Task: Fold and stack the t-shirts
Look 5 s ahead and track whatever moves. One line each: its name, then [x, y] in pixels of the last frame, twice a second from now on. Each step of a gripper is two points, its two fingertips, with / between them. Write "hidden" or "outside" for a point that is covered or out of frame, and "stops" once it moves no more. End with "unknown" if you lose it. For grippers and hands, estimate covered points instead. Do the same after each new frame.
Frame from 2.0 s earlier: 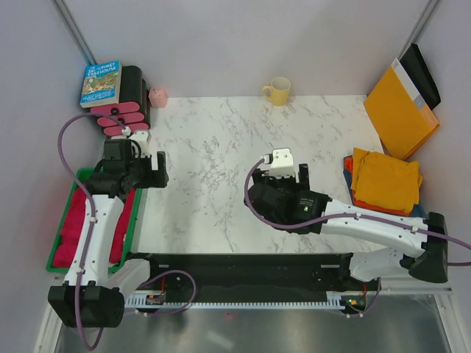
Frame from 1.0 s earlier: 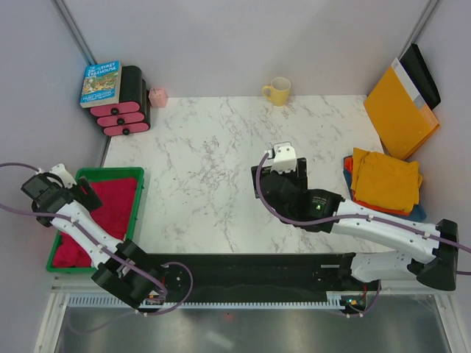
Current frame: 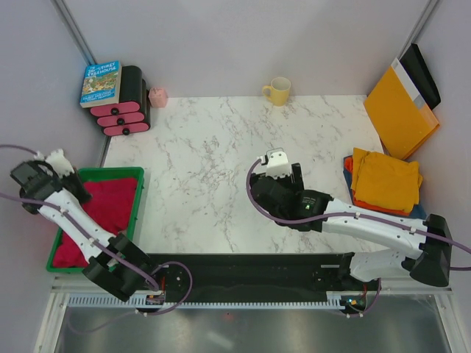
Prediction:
red t-shirt: [96, 221] [172, 142] [224, 181] [231, 190] [231, 190] [231, 190] [231, 190] [231, 190] [231, 190] [231, 190] [227, 184]
robot's left gripper: [90, 195]/[90, 195] [151, 97]/[151, 97] [176, 166]/[196, 174] [149, 171]/[170, 173] [150, 173]/[171, 174] [152, 178]/[172, 178] [152, 181]/[172, 181] [151, 181]/[171, 181] [153, 179]/[172, 177] [160, 165]/[172, 163] [157, 163]/[157, 163]
robot's right gripper: [261, 185]/[289, 179] [266, 176]/[295, 172] [273, 175]/[302, 175] [283, 187]/[308, 191] [249, 215]/[273, 211] [234, 211]/[257, 207] [246, 204]/[262, 202] [257, 204]/[257, 204] [268, 198]/[268, 198] [272, 201]/[272, 201] [291, 178]/[291, 178]

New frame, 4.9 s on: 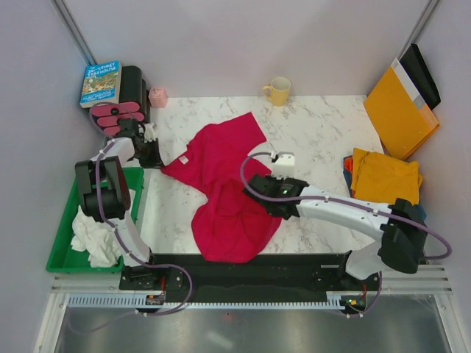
red t-shirt: [229, 188] [215, 159] [231, 176] [237, 181] [241, 179] [245, 168] [239, 168] [239, 168] [239, 168] [240, 168] [244, 168]
robot's left gripper: [163, 167]/[163, 167] [112, 113]/[112, 113] [132, 163]/[132, 163] [120, 129]/[120, 129] [136, 136]/[136, 136] [141, 131]/[155, 128] [143, 164]/[154, 164] [149, 188]/[158, 187] [154, 192]/[163, 191] [156, 192]/[159, 192] [171, 179]/[179, 180]
robot's right gripper: [282, 191]/[282, 191] [364, 113]/[364, 113] [350, 157]/[350, 157] [392, 128]/[392, 128] [355, 123]/[355, 123] [331, 106]/[356, 114] [289, 163]/[315, 167] [277, 178]/[303, 181] [273, 184]/[298, 186] [272, 185]/[297, 187] [278, 187]/[304, 190]

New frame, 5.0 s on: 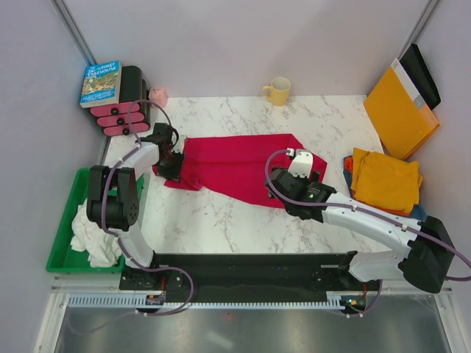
red t-shirt: [244, 168] [244, 168] [245, 168] [245, 168] [245, 168] [245, 168] [245, 168] [245, 167] [242, 153] [256, 162] [235, 151]
robot's left gripper: [172, 179]/[179, 181] [161, 184]/[171, 186] [163, 187]/[172, 188] [167, 187]/[167, 187] [170, 184]/[170, 184] [170, 185]/[170, 185] [170, 185]/[170, 185] [167, 185]/[167, 185] [125, 127]/[125, 127] [123, 134]/[123, 134] [97, 117]/[97, 117]
robot's right gripper: [277, 186]/[303, 189] [281, 191]/[307, 195] [281, 192]/[307, 196] [279, 194]/[305, 197] [302, 208]/[320, 214] [293, 198]/[309, 203] [301, 202]/[311, 205] [308, 200]/[308, 200] [360, 95]/[360, 95] [363, 107]/[363, 107] [387, 91]/[387, 91]

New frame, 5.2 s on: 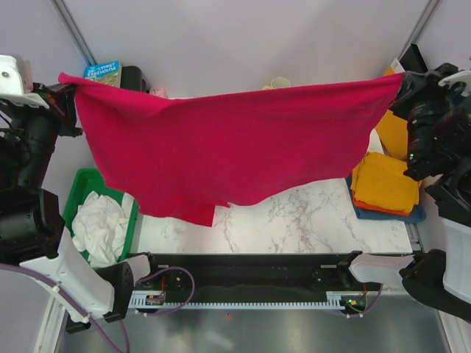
red t-shirt: [223, 143] [244, 157] [228, 185] [234, 173] [236, 165] [236, 166] [236, 169] [236, 170] [235, 176] stops
robot's left gripper: [72, 81]/[72, 81] [50, 121]/[50, 121] [78, 109]/[78, 109] [138, 98]/[138, 98] [155, 99]/[155, 99] [165, 88]/[165, 88] [168, 109]/[168, 109] [156, 111]/[156, 111] [161, 136]/[161, 136] [162, 146]/[162, 146] [160, 153]/[166, 153]
robot's right gripper: [409, 72]/[409, 72] [432, 95]/[432, 95] [378, 109]/[378, 109] [343, 114]/[343, 114] [327, 107]/[327, 107] [324, 106]/[324, 106] [322, 117]/[322, 117] [325, 125]/[325, 125] [326, 138]/[326, 138] [325, 147]/[325, 147] [321, 149]/[328, 151]

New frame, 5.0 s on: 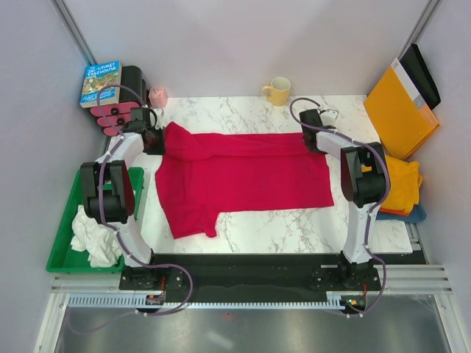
robot's left gripper: [162, 153]/[165, 152] [155, 133]/[169, 133] [156, 139]/[170, 139] [168, 163]/[178, 164] [166, 164]/[177, 164] [145, 164]/[157, 164] [165, 173]/[185, 177] [160, 167]/[182, 169] [160, 167]/[182, 169] [157, 167]/[179, 168] [177, 174]/[195, 168]
robot's right gripper: [323, 149]/[327, 150] [311, 123]/[327, 128] [281, 134]/[281, 134] [242, 169]/[247, 168] [224, 172]/[245, 161] [233, 166]/[259, 159] [236, 169]/[265, 164] [242, 170]/[271, 165] [247, 171]/[273, 166] [259, 174]/[286, 167] [257, 180]/[283, 172]

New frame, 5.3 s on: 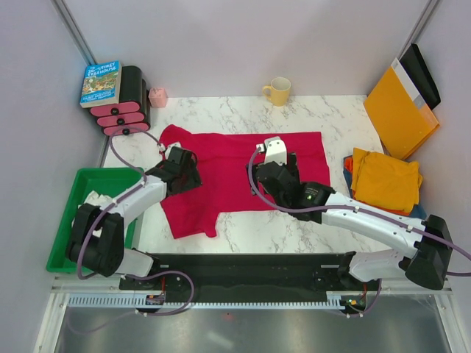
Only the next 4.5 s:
robot's left gripper: [183, 188]/[198, 182] [180, 171]/[194, 165] [178, 158]/[188, 154] [184, 158]/[184, 158] [185, 143]/[185, 143] [194, 137]/[196, 137] [189, 142]/[198, 138] [190, 151]/[194, 149] [192, 150]/[194, 150] [198, 146]/[198, 146]
robot's right gripper: [255, 177]/[281, 169] [255, 176]/[282, 170] [258, 176]/[285, 169] [257, 179]/[283, 171] [255, 179]/[281, 172] [255, 181]/[281, 174] [252, 185]/[277, 177] stops

